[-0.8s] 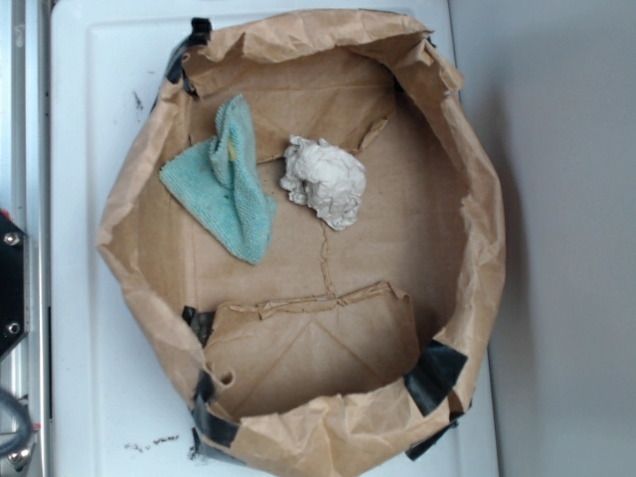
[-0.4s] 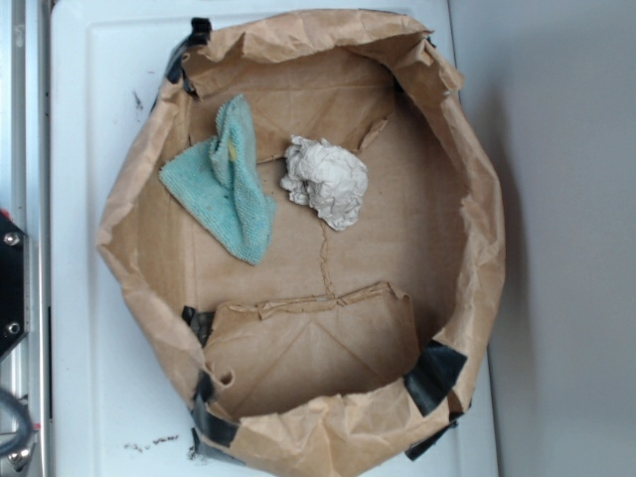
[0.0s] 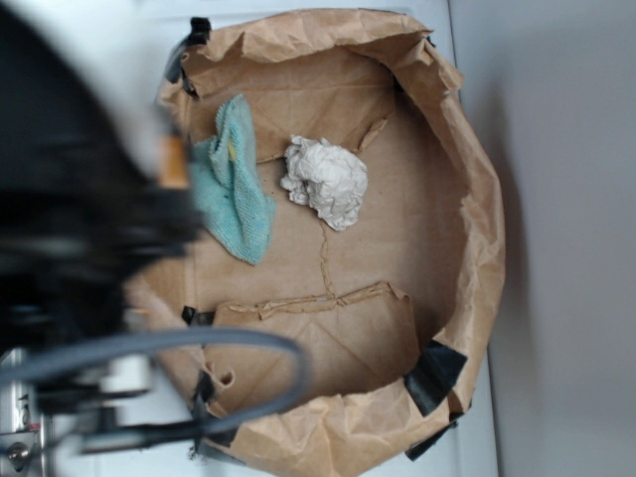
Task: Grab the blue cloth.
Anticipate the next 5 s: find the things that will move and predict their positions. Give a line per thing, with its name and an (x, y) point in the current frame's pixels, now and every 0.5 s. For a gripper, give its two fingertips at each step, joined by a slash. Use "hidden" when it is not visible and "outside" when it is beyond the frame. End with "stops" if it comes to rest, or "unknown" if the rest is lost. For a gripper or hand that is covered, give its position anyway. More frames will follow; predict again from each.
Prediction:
crumpled white paper ball: (325, 182) (325, 182) hidden hidden (335, 175) (340, 170) (319, 175) (312, 181) (318, 181) (323, 180) (329, 178)
black robot gripper: (30, 214)/(149, 214) (266, 172)/(360, 183) (302, 161)/(389, 186) (292, 155)/(365, 190) (295, 150)/(356, 186) (295, 138)/(361, 171) (246, 128)/(320, 154) (249, 124)/(325, 153) (253, 126)/(328, 158) (246, 128)/(321, 161) (239, 130)/(315, 165)

